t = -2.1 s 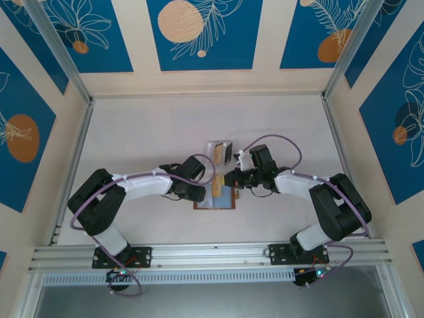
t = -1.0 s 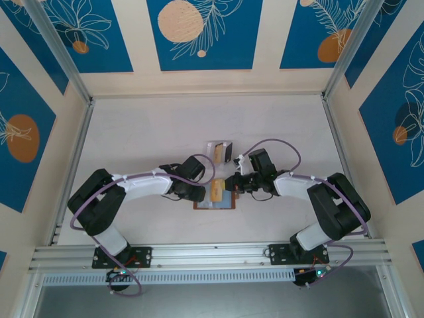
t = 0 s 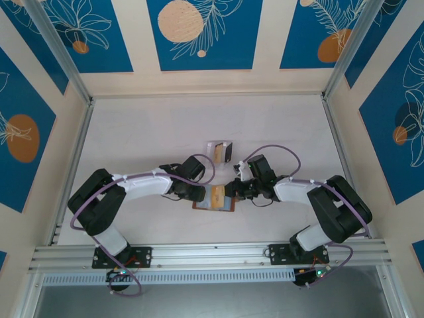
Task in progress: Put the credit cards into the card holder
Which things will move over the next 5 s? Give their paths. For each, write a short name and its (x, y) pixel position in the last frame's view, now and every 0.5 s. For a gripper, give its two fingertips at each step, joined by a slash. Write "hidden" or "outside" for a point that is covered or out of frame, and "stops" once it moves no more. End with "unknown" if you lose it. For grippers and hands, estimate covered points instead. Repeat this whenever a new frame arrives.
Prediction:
robot's left gripper: (192, 195)/(201, 197) (192, 195)/(201, 197) (192, 194)/(201, 197) (195, 191)/(202, 193) (206, 195)/(210, 196) (208, 195)/(211, 196) (205, 195)/(211, 196) (194, 193)/(204, 195) stops

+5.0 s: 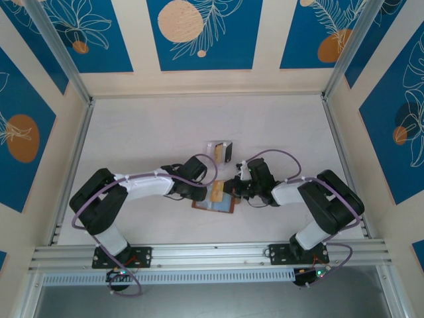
gold credit card: (217, 191) (216, 195) (215, 197) (215, 197) (214, 199) (213, 199) (212, 199) (211, 199) (209, 198) (204, 197) (204, 197)
robot's left gripper: (195, 193)/(202, 195) (195, 193)/(202, 195) (195, 193)/(202, 195) (195, 193)/(203, 195) (195, 193)/(203, 195) (195, 193)/(203, 195) (195, 193)/(203, 196) (195, 193)/(203, 196) (195, 194)/(203, 196) (191, 195)/(200, 197) (185, 194)/(188, 195)
robot's right gripper: (221, 189)/(221, 189) (220, 194)/(221, 194) (220, 195)/(220, 195) (221, 197)/(221, 197) (219, 198)/(220, 199) (219, 199)/(220, 199) (219, 199)/(220, 200) (218, 198)/(219, 199) (213, 197)/(214, 197) (208, 195)/(209, 195) (209, 195)/(209, 195)

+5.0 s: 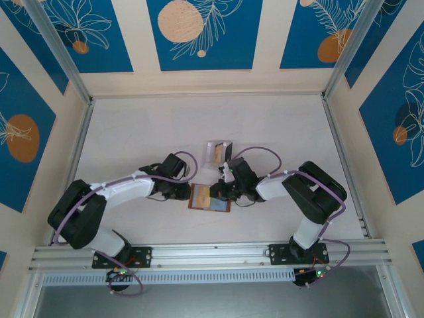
brown card holder: (210, 197) (210, 197) (210, 198) (210, 199) (210, 199) (210, 199) (211, 199) (215, 198) (218, 200) (220, 199) (221, 197)
robot's left gripper: (185, 194)/(188, 195) (187, 197)/(190, 197) (187, 197)/(191, 198) (187, 198)/(190, 198) (187, 198)/(190, 198) (187, 198)/(190, 198) (187, 198)/(191, 198) (191, 198)/(195, 198) (193, 197)/(197, 197) (192, 199)/(200, 199) (189, 196)/(201, 198)
robot's right gripper: (209, 195)/(209, 195) (208, 195)/(208, 195) (204, 195)/(206, 196) (202, 196)/(210, 197) (214, 194)/(221, 194) (217, 195)/(224, 194) (219, 194)/(220, 194) (219, 189)/(220, 189) (202, 191)/(211, 191) (207, 186)/(214, 187) (232, 204)/(233, 204)

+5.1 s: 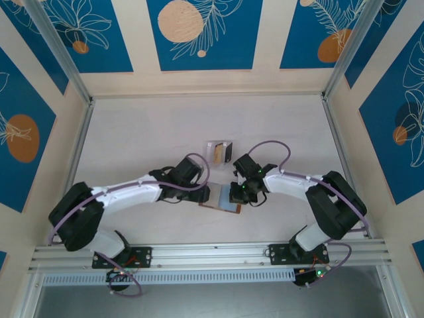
black credit card: (229, 153) (229, 153) (229, 153) (227, 153) (228, 148) (229, 164) (229, 178) (227, 181) (228, 182) (228, 184) (228, 187)
robot's left gripper: (193, 193)/(206, 195) (198, 192)/(210, 195) (201, 190)/(212, 192) (202, 189)/(213, 191) stops
robot's right gripper: (232, 201)/(233, 201) (235, 176)/(242, 177) (229, 150)/(237, 151) (230, 151)/(232, 151) (230, 146)/(231, 146) (236, 171)/(237, 171) (232, 178)/(233, 179) (231, 181)/(231, 181) (232, 183)/(233, 183) (233, 185)/(233, 185) (233, 188)/(233, 188)

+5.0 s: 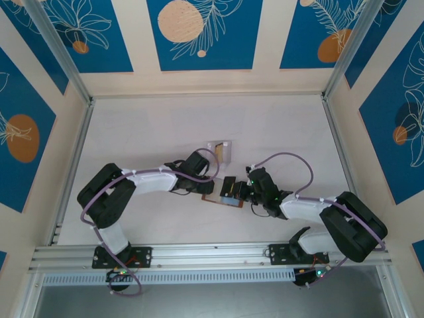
black credit card: (228, 187) (227, 187) (227, 187) (226, 187) (225, 187) (224, 187) (223, 189) (222, 191) (219, 191) (213, 191) (211, 190)
robot's right gripper: (233, 188)/(233, 188) (232, 188)/(232, 188) (232, 188)/(232, 188) (231, 188)/(232, 188) (230, 187)/(230, 187) (229, 188)/(229, 188) (226, 189)/(227, 189) (227, 193)/(227, 193) (224, 192)/(224, 192) (218, 192)/(218, 192) (213, 190)/(216, 191)

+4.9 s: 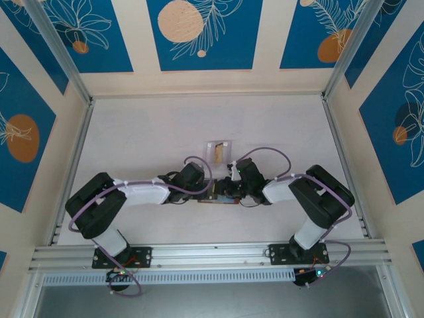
robot's left gripper: (199, 191)/(205, 192) (198, 193)/(205, 194) (194, 200)/(198, 200) stops
robot's right gripper: (213, 190)/(215, 191) (214, 191)/(219, 193) (215, 190)/(218, 191) (216, 190)/(217, 190) (216, 191)/(216, 191) (212, 190)/(214, 190) (219, 182)/(224, 181) (220, 185)/(226, 184) (221, 185)/(221, 185) (201, 183)/(206, 182) (204, 174)/(211, 174)

